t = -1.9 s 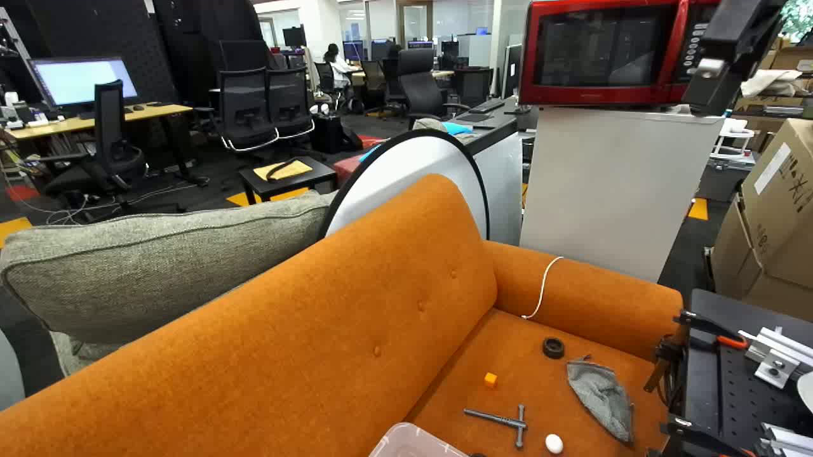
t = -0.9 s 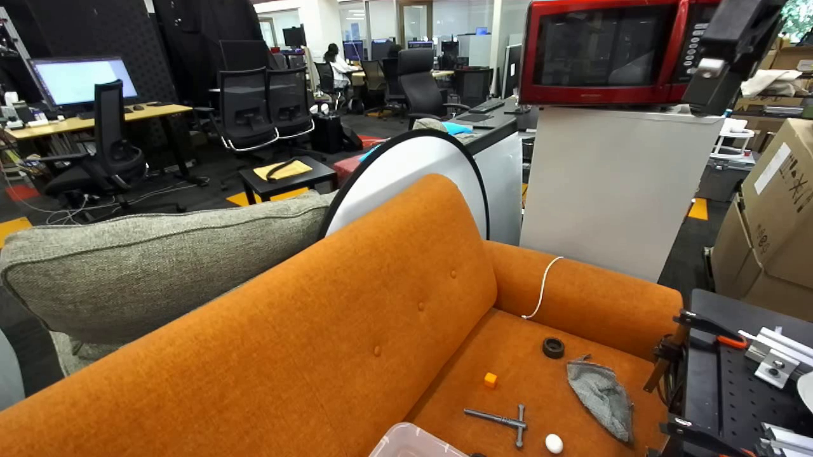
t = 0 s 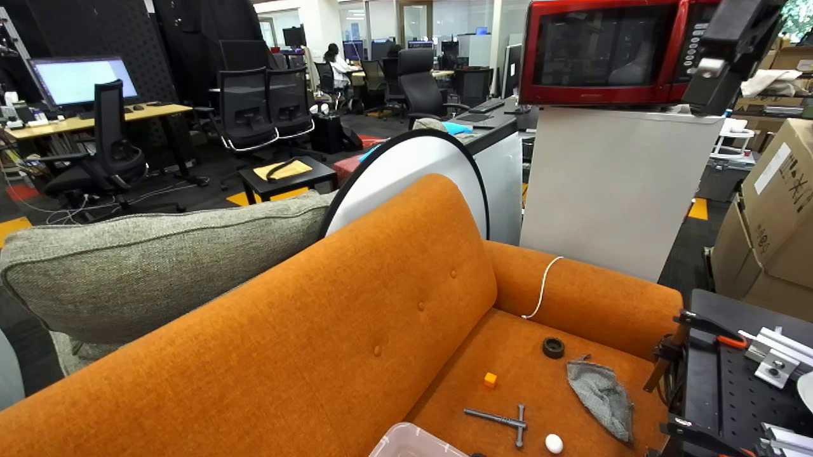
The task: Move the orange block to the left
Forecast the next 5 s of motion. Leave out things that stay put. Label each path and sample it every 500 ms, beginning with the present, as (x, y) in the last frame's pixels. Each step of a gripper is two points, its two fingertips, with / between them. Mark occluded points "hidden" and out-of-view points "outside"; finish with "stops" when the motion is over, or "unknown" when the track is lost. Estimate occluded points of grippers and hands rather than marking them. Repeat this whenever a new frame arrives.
black robot gripper: (695, 112)/(716, 114) (695, 112)/(716, 114) (691, 118)/(713, 121) (680, 157)/(704, 156) (646, 258)/(677, 240) (643, 257)/(674, 239) (616, 280)/(645, 258) (585, 308)/(610, 281) (575, 315)/(602, 288) (560, 325)/(587, 299) (540, 339)/(567, 313)

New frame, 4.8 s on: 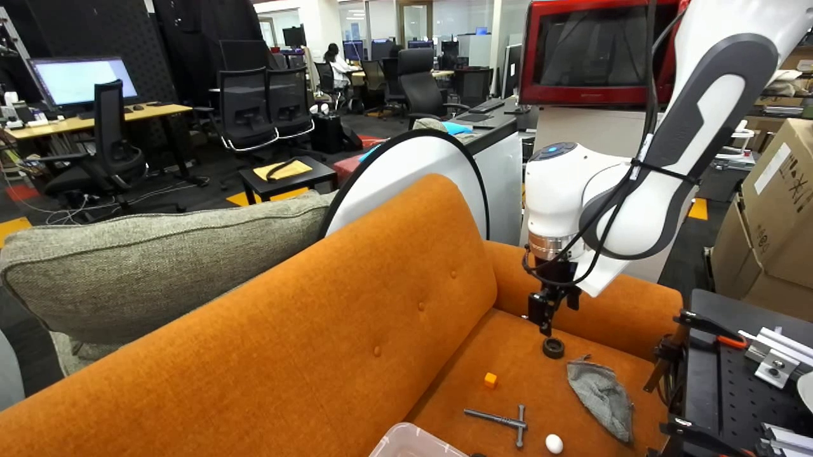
black robot gripper: (546, 334)/(573, 308) (531, 345)/(558, 320) (516, 357)/(544, 331) (510, 361)/(538, 337) (507, 367)/(533, 343) (499, 381)/(522, 358) (496, 383)/(519, 361) (490, 388)/(513, 365) (482, 394)/(505, 371) (483, 393)/(505, 371) (488, 385)/(500, 373)

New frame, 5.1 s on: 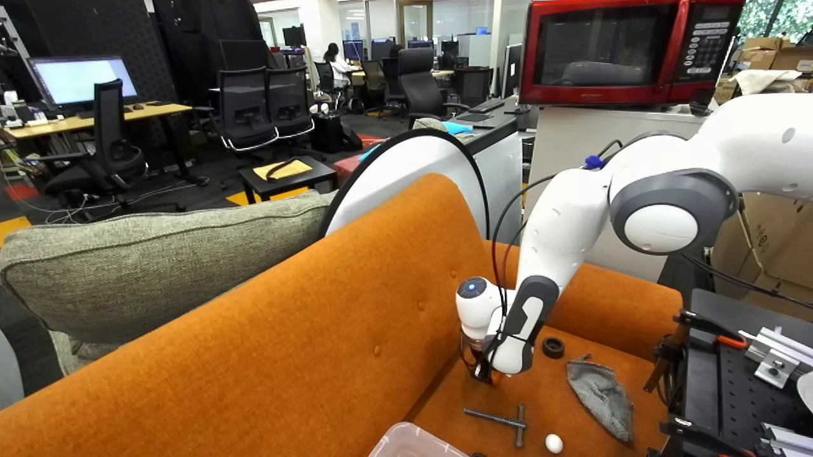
small orange block: (493, 378) (495, 376) (497, 377) (498, 378) (497, 379) (493, 385) (491, 389) (492, 394) (497, 404) (499, 394) (499, 394)
black robot gripper: (489, 383)/(499, 373) (490, 382)/(500, 372) (492, 383)/(502, 373) (493, 383)/(504, 373) (491, 384)/(503, 375) (486, 389)/(500, 384) (484, 391)/(499, 389) (485, 395)/(500, 394) (490, 406)/(506, 404) (492, 396)/(507, 394) (492, 395)/(507, 394)

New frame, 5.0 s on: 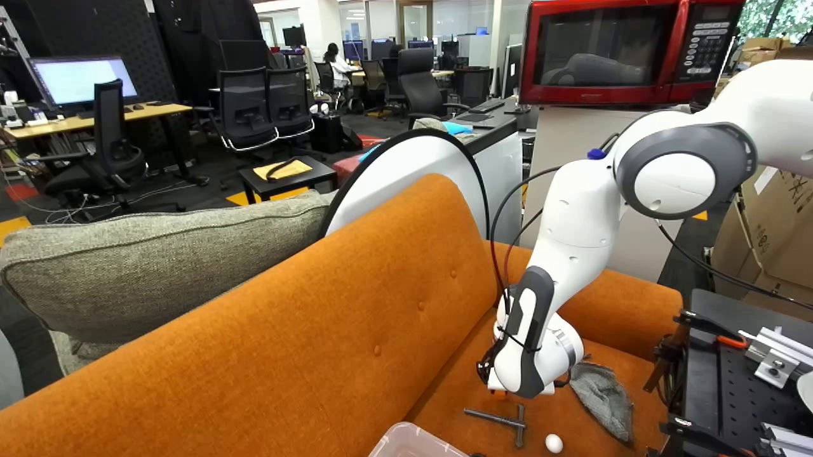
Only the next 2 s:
black robot gripper: (492, 395)/(507, 394) (492, 403)/(508, 401) (487, 404)/(511, 405) (477, 395)/(511, 399) (471, 388)/(508, 394)

